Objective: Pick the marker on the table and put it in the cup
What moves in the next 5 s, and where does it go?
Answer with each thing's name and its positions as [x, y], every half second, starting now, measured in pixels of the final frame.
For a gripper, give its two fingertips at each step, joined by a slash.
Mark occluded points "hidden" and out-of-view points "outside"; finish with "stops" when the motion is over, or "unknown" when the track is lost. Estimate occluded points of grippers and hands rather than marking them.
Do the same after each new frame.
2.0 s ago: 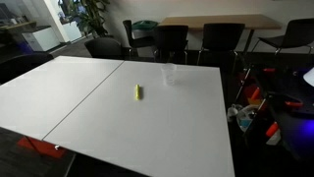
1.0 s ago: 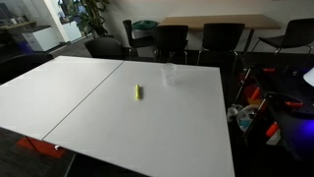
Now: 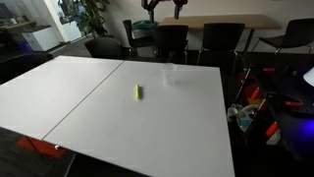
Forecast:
gripper: [174, 18]/[152, 22] [173, 18]/[151, 21] [160, 29]/[139, 32] [147, 46]/[127, 49] [145, 63]/[127, 65] [150, 73]/[134, 75] [153, 78]/[138, 80] [151, 81]/[136, 82] [145, 82]/[130, 83] [145, 85]/[130, 87] [145, 87]/[131, 89]

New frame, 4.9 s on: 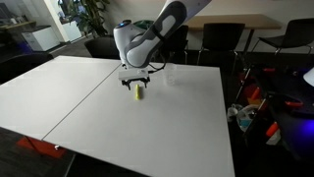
yellow marker: [138, 92] [138, 92] [138, 92] [137, 90] [124, 79] [123, 69] [134, 62] [149, 57] [158, 53] [168, 42] [170, 39]
gripper: [145, 87]/[131, 89] [147, 89]/[132, 91] [145, 91]/[135, 92] [139, 90]/[136, 90] [127, 80]/[124, 80] [123, 70]/[119, 70] [136, 63]/[132, 63] [152, 57]/[148, 57] [161, 51]/[157, 52] [171, 40]/[168, 40] [173, 38]/[170, 38]

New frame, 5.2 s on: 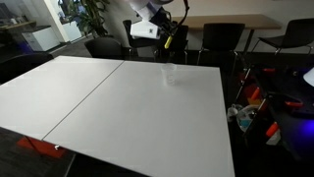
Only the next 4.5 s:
yellow marker: [171, 38] [170, 42] [170, 48] [173, 52] [174, 53] [172, 55] [171, 59] [170, 66] [170, 75] [170, 75]
gripper: [173, 37]/[170, 37] [172, 42]/[169, 41] [172, 48]/[169, 48] [176, 52]/[173, 51] [177, 52]/[175, 52] [172, 55]/[169, 54] [168, 58]/[166, 58] [168, 61]/[163, 61] [169, 56]/[156, 55] [172, 42]/[158, 40]

